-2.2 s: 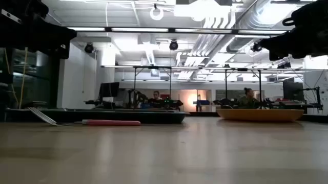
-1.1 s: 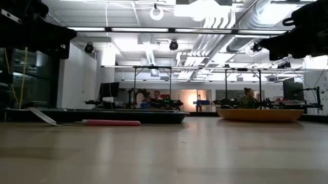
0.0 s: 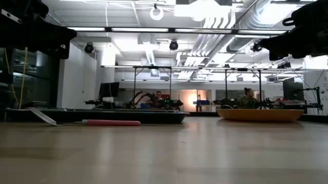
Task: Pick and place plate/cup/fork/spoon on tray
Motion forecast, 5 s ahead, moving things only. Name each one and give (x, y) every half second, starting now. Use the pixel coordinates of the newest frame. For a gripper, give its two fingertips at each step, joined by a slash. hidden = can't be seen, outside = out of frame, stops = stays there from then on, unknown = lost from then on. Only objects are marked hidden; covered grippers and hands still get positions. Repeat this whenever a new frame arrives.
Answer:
orange plate: (260, 114) (260, 114) (260, 114) (260, 114) (260, 114) (257, 112) (242, 99) (227, 86) (203, 87) (173, 99) (168, 104)
black tray: (96, 116) (96, 116) (96, 116) (96, 116) (96, 116) (96, 116) (96, 116) (96, 116) (98, 116) (101, 116) (112, 117)
robot's left gripper: (75, 33)/(75, 33) outside (115, 12)/(116, 6) (120, 7)/outside (118, 4)/outside (118, 3)/outside (118, 3)/outside (118, 2)/outside outside outside outside
robot's right gripper: (260, 45)/(260, 45) (260, 45)/(260, 45) (260, 45)/(260, 45) outside (243, 45)/(245, 48) (263, 103)/(269, 104) (263, 120)/(268, 118) (246, 92)/(246, 92) (164, 69)/(164, 69) (150, 101)/(150, 101) (170, 111)/(170, 111)

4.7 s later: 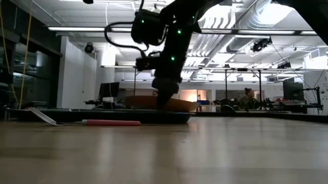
orange plate: (161, 104) (173, 104) (146, 99) (137, 100) (136, 103) (134, 109) stops
black tray: (102, 117) (119, 117) (123, 117) stops
robot's right gripper: (161, 107)/(161, 107) (178, 108)/(178, 108) (142, 96)/(142, 96) (138, 108)/(138, 108) (135, 108)/(135, 108) (134, 109)/(135, 107) (141, 76)/(143, 76) (222, 61)/(223, 66) outside/(208, 10) outside/(208, 3) outside/(208, 3)

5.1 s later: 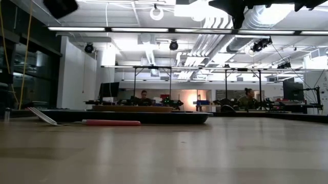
orange cup: hidden hidden hidden hidden hidden hidden (98, 75) (102, 89) (99, 98) stops
robot's left gripper: outside outside outside outside outside (115, 22)/(115, 22) (94, 72)/(94, 72) (96, 85)/(96, 85) (92, 94)/(92, 94) (91, 96)/(91, 96) (88, 95)/(92, 95)
robot's right gripper: outside/(208, 3) outside/(208, 7) stops

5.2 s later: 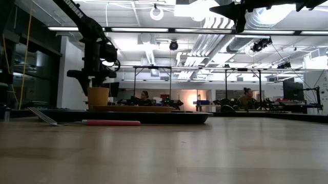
fork with pink handle: (85, 121) (85, 121) (85, 121) (85, 121) (85, 121) (85, 121) (85, 121) (85, 121) (85, 121) (84, 121) (78, 122)
robot's left gripper: (87, 95)/(94, 95) (93, 83)/(101, 82) (123, 22)/(127, 16) outside outside outside outside outside outside stops
robot's right gripper: outside/(208, 10) outside/(208, 10) outside/(208, 8) outside outside outside outside outside (129, 62)/(130, 69) (111, 119)/(115, 121) (106, 116)/(108, 118)

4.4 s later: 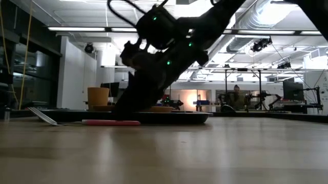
fork with pink handle: (85, 121) (80, 122) (74, 122) (76, 122) (97, 118) (110, 117) (118, 119) (122, 120) (120, 120) (121, 120) (139, 116)
robot's right gripper: (113, 115)/(117, 117) (107, 118)/(110, 120) (107, 112)/(108, 112) (126, 138)/(127, 135) (146, 110)/(146, 110) (163, 107)/(163, 107) (173, 125)/(173, 125) (154, 107)/(154, 107) (101, 95)/(108, 102) (113, 127)/(118, 125) (118, 125)/(119, 125)

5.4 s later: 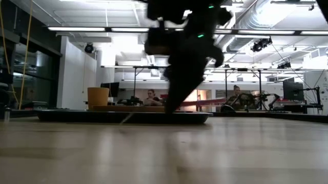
fork with pink handle: (174, 106) (208, 21) hidden hidden hidden hidden hidden hidden hidden (166, 3) (167, 7)
robot's left gripper: outside outside outside outside outside outside outside outside outside outside (173, 1)/(173, 1)
robot's right gripper: (169, 112)/(169, 112) (189, 20)/(188, 22) outside outside outside outside outside outside outside outside/(165, 8) outside/(166, 19)

